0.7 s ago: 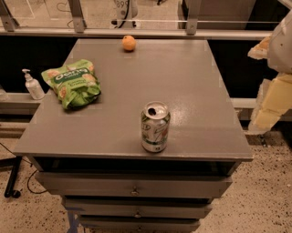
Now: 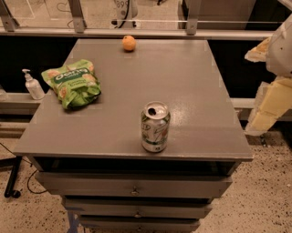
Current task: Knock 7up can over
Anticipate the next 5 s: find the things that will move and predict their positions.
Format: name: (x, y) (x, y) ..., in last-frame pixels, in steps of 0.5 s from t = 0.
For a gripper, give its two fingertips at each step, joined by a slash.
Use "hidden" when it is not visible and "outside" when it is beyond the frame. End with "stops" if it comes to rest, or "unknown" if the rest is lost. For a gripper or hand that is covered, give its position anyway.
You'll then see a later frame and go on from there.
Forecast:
silver and green 7up can: (155, 127) (155, 127) (155, 127) (155, 127) (155, 127) (155, 127) (159, 124) (164, 119) (170, 114) (176, 105) (173, 111)
robot gripper: (245, 57)/(247, 133) (226, 71)/(227, 138) (207, 84)/(207, 143) (190, 95)/(189, 148) (177, 99)/(175, 152) (165, 102)/(161, 156) (163, 103)/(160, 150) (167, 101)/(164, 139) (171, 100)/(169, 127) (174, 91)/(179, 119) (169, 98)/(179, 124)

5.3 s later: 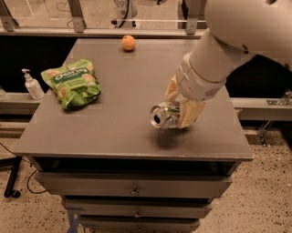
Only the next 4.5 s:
silver and green 7up can: (172, 115) (178, 115) (184, 114) (191, 113) (199, 109) (203, 113) (204, 114) (202, 110) (201, 109) (205, 112)
robot gripper: (166, 103)/(180, 127) (171, 103)/(186, 126) (177, 104)/(193, 125) (182, 99)/(203, 124) (184, 84)/(219, 122) (186, 79)/(227, 123) (192, 76)/(234, 126) (200, 73)/(237, 129) (211, 71)/(241, 131) (222, 68)/(245, 130)

